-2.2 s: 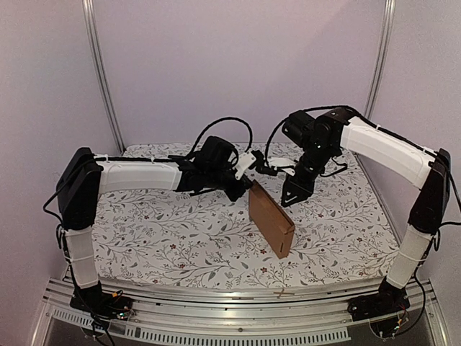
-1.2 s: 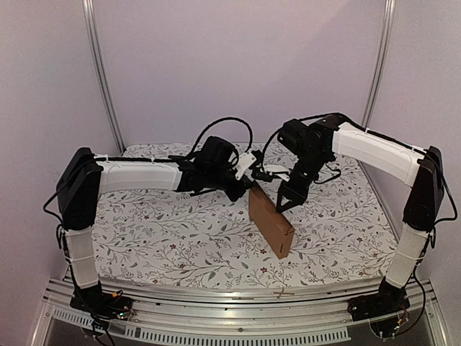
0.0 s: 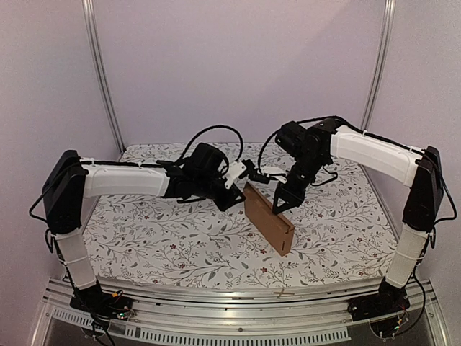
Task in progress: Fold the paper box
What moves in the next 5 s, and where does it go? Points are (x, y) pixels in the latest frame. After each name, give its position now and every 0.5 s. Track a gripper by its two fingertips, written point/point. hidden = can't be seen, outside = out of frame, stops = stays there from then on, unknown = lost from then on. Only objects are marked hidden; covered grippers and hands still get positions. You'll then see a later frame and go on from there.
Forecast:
robot's left gripper: (240, 194)/(244, 199) (228, 165)/(235, 167) (237, 165)/(246, 163) (248, 171)/(257, 169) (247, 179)/(255, 178) stops
robot's right gripper: (275, 212)/(276, 211) (277, 211)/(277, 209) (277, 211)/(277, 208) (277, 211)/(277, 208) (277, 211)/(278, 208) (277, 211)/(278, 208) (289, 207)/(290, 200) (300, 220)/(299, 214) (295, 225)/(294, 220) (293, 237)/(292, 234) (293, 224)/(292, 218)

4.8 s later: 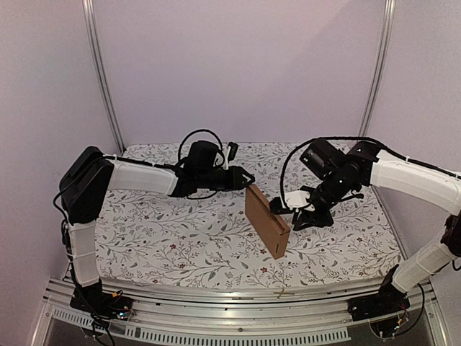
brown cardboard box: (267, 221) (267, 221) (265, 221) (264, 221) (263, 222) (259, 223) (255, 223) (251, 224) (258, 230) (266, 235) (276, 237)
robot's left gripper: (246, 181)/(253, 180) (246, 181)/(253, 180) (246, 181)/(253, 180) (246, 181)/(253, 180) (246, 181)/(253, 180) (246, 182)/(252, 180) (246, 182)/(252, 180) (245, 182)/(251, 181) (245, 182)/(251, 181) (246, 183)/(251, 182) (244, 197)/(251, 196)
robot's right gripper: (295, 230)/(293, 225) (289, 228)/(287, 222) (285, 233)/(283, 227) (283, 233)/(281, 224) (281, 236)/(278, 227) (278, 244)/(276, 237) (271, 232)/(269, 227) (262, 240)/(261, 237) (263, 227)/(262, 224) (242, 227)/(242, 223) (248, 216)/(247, 212)

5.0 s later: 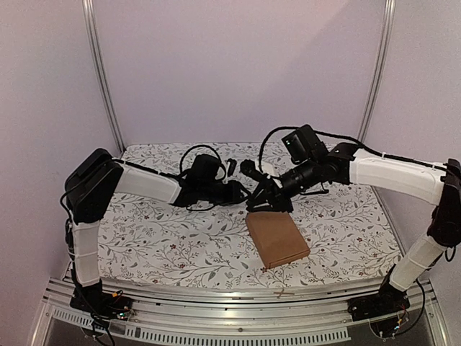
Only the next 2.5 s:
robot's left gripper: (244, 197)/(251, 196) (248, 217)/(252, 219) (257, 262)/(257, 262) (272, 273)/(272, 273) (258, 261)/(259, 262) (168, 156)/(200, 168)
robot's right gripper: (249, 210)/(248, 206) (300, 190)/(303, 187) (313, 223)/(314, 222) (303, 245)/(304, 244) (304, 222)/(306, 223) (323, 152)/(339, 141)

